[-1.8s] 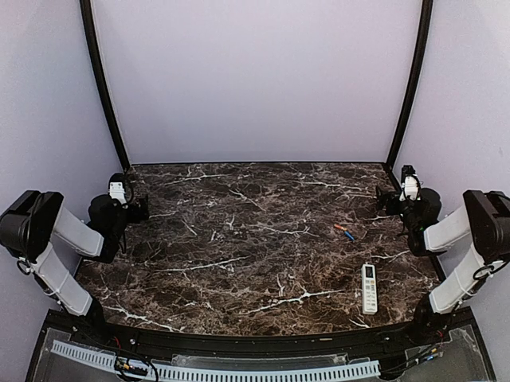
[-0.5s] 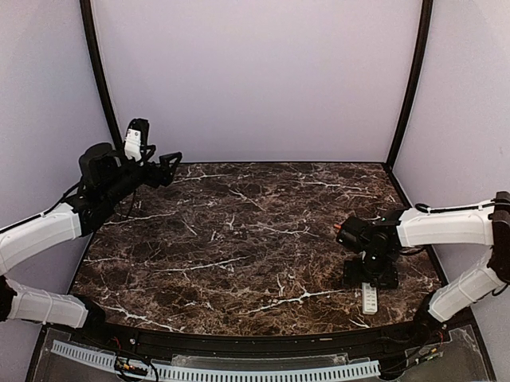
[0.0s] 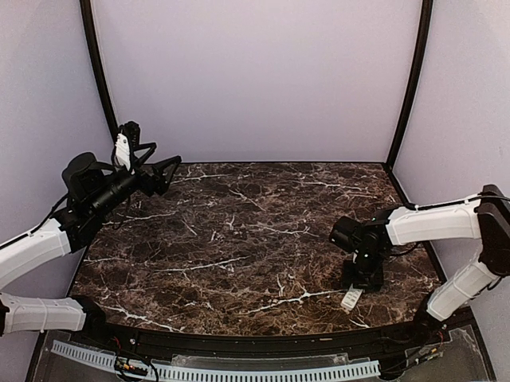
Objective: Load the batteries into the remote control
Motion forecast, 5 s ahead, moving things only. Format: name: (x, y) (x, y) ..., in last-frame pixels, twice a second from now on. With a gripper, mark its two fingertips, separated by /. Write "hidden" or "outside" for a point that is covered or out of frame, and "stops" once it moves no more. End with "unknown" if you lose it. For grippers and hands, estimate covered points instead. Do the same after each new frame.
white remote control: (359, 283) (318, 283) (293, 282) (268, 281) (243, 280) (238, 245) (239, 233) (240, 221) (239, 227) stops
white battery cover: hidden hidden hidden hidden hidden (258, 240) (255, 220) (251, 201) stops
robot's left gripper: (156, 145)/(180, 159) (182, 161)/(197, 191) (225, 248)/(215, 284) (228, 252)/(222, 271) (227, 261)/(224, 268) (237, 242)/(238, 250) (244, 234)/(243, 238) (242, 225)/(240, 243) (244, 227)/(244, 243) (242, 237)/(242, 249) (244, 244)/(244, 249)
robot's right gripper: (346, 289)/(365, 290) (314, 287)/(324, 285) (247, 275)/(256, 271) (235, 287)/(243, 282) (236, 285)/(243, 279) (265, 220)/(283, 193) (251, 209)/(265, 187) (242, 200)/(244, 195) (236, 217)/(238, 212) (237, 212)/(239, 208) (237, 213)/(240, 207)

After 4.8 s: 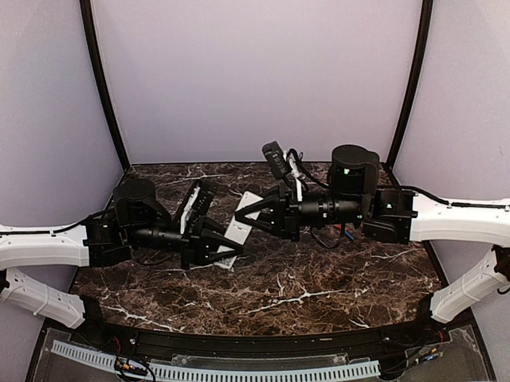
white battery cover: (249, 205) (252, 200) (255, 196) (256, 200) (258, 201) (259, 202) (260, 204) (259, 206) (258, 209) (258, 212) (258, 213)
robot's left gripper: (243, 243)/(243, 248) (248, 245)/(248, 249) (249, 235)/(250, 238) (249, 240)/(250, 243) (250, 241)/(250, 244) (250, 243)/(250, 246) (250, 242)/(251, 245) (250, 240)/(251, 243) (247, 246)/(248, 249) stops
robot's right gripper: (237, 213)/(238, 209) (239, 206)/(248, 195) (261, 191)/(274, 172) (258, 198)/(262, 192) (261, 198)/(265, 192) (263, 194)/(269, 184) (251, 212)/(259, 197) (255, 204)/(258, 198) (263, 206)/(268, 192) (266, 207)/(269, 197) (260, 205)/(261, 200)

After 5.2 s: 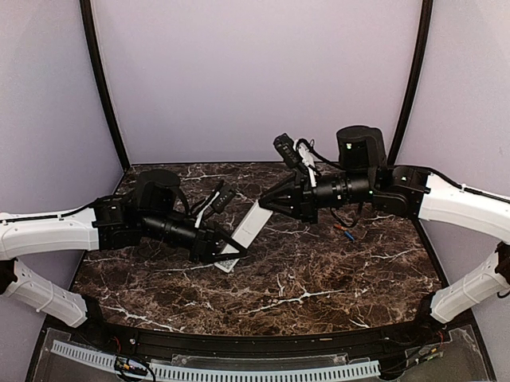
white remote control: (244, 236) (243, 227) (243, 217) (239, 213) (238, 217) (232, 231) (225, 247) (215, 255) (216, 225) (232, 245) (237, 257)
white battery cover: (258, 214) (256, 203) (255, 193) (251, 188) (250, 192) (248, 216) (244, 245) (238, 272) (237, 276) stops
robot's left gripper: (244, 248)/(245, 251) (242, 246)/(244, 248) (245, 232)/(247, 234) (244, 228)/(245, 230) (242, 233)/(242, 235) (236, 251)/(237, 253) (220, 240)/(224, 245) (200, 237)/(202, 244) (212, 228)/(216, 234) (231, 257)/(231, 262) (230, 263)/(230, 268)
robot's right gripper: (259, 205)/(260, 201) (260, 210)/(263, 201) (248, 220)/(262, 198) (238, 209)/(240, 205) (239, 212)/(241, 208) (255, 197)/(262, 191) (263, 211)/(272, 204) (264, 229)/(274, 221) (265, 229)/(276, 218) (251, 234)/(252, 218) (245, 245)/(245, 241)

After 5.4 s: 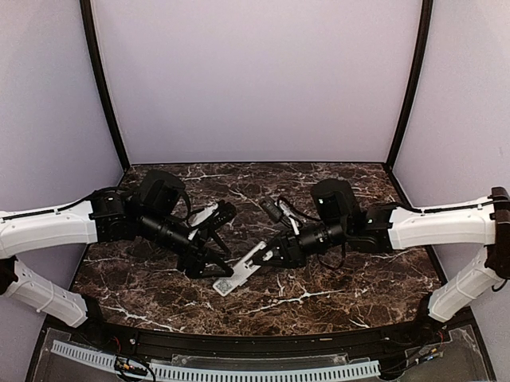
white remote control: (242, 268) (269, 298) (269, 301) (269, 301) (269, 301) (269, 301) (265, 304) (258, 306) (254, 306) stops
blue battery: hidden hidden hidden (348, 235) hidden hidden (348, 235) hidden hidden (315, 243) (264, 260)
robot's left gripper: (230, 254)/(231, 273) (227, 250)/(232, 271) (227, 248)/(232, 271) (226, 248)/(231, 270) (238, 285)/(238, 319) (249, 292)/(248, 323) (252, 298)/(251, 313) (236, 300)/(235, 313) (227, 295)/(224, 319) (229, 264)/(227, 292) (241, 255)/(237, 278)
robot's right gripper: (254, 261)/(256, 258) (279, 289)/(282, 290) (280, 291)/(294, 298) (290, 294)/(310, 296) (307, 253)/(327, 253) (347, 212)/(363, 213) (346, 237)/(361, 235) (348, 237)/(356, 236) (346, 239)/(347, 239) (323, 249)/(324, 249) (259, 264)/(260, 263)

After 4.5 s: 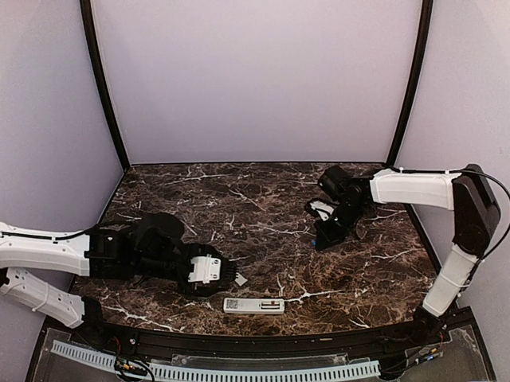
blue battery: (315, 243) (260, 262) (242, 268) (240, 270) hidden hidden hidden hidden hidden hidden (272, 298)
robot's left gripper: (229, 263)/(227, 290) (241, 254)/(237, 277) (241, 257)/(238, 272) (242, 263)/(240, 274) (240, 266)/(240, 269) (244, 268)/(244, 271) (246, 269)/(246, 272) (245, 268)/(246, 271) (244, 268)/(245, 271) (240, 276)/(237, 315) (232, 289)/(228, 322)
robot's right gripper: (318, 248)/(319, 248) (257, 266)/(258, 265) (246, 274)/(247, 274) (245, 276)/(246, 276) (242, 275)/(247, 271) (252, 258)/(264, 254) (248, 259)/(256, 259) (250, 268)/(253, 268) (250, 271)/(251, 271) (278, 290)/(280, 290) (276, 297)/(278, 297)

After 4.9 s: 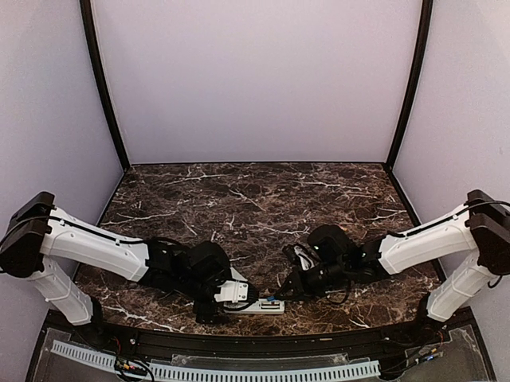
robot's left gripper: (233, 288)/(229, 322) (236, 301)/(234, 317) (235, 302)/(234, 316) (251, 297)/(250, 313) (266, 298)/(265, 305) (267, 298)/(266, 306) (267, 298)/(266, 304) (264, 302)/(264, 302) stops
robot's right gripper: (276, 297)/(278, 297) (277, 302)/(279, 303) (271, 300)/(273, 301) (270, 303)/(272, 303) (270, 303)/(271, 303) (270, 303)/(271, 303) (269, 299)/(271, 299) (270, 299)/(273, 300) (272, 298)/(278, 299) (276, 291)/(284, 291) (280, 297)/(289, 298)

